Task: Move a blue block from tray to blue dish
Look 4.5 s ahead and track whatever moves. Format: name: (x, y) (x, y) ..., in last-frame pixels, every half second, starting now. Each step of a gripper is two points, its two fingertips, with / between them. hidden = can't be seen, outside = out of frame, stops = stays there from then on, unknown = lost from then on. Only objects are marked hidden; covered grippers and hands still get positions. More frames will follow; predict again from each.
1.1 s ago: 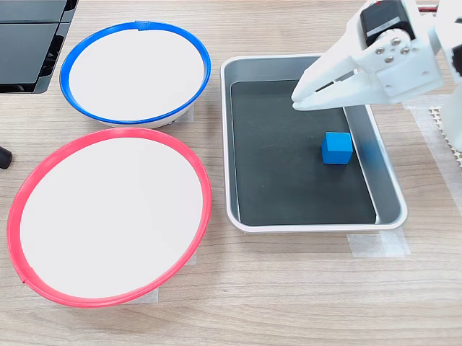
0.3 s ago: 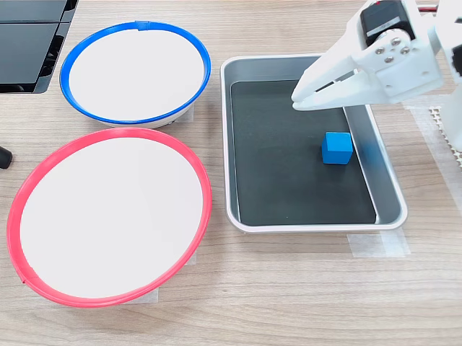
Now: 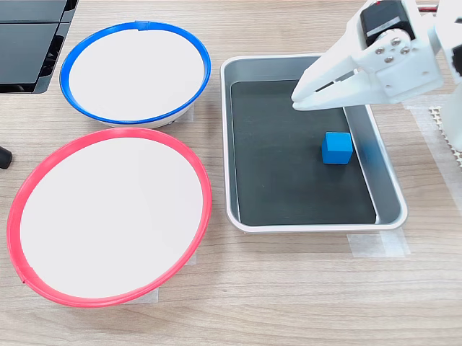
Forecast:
blue block: (337, 148) (337, 148) (337, 148) (337, 148) (330, 149) (313, 119) (139, 34) (157, 98) stops
white robot gripper: (293, 99)/(295, 107) (309, 95)/(311, 102) (313, 110)/(355, 103) (312, 141)/(353, 131) (314, 149)/(344, 140) (301, 118)/(330, 110) (124, 27)/(155, 33) (81, 22)/(123, 35) (178, 61)/(201, 71) (275, 100)/(280, 108)

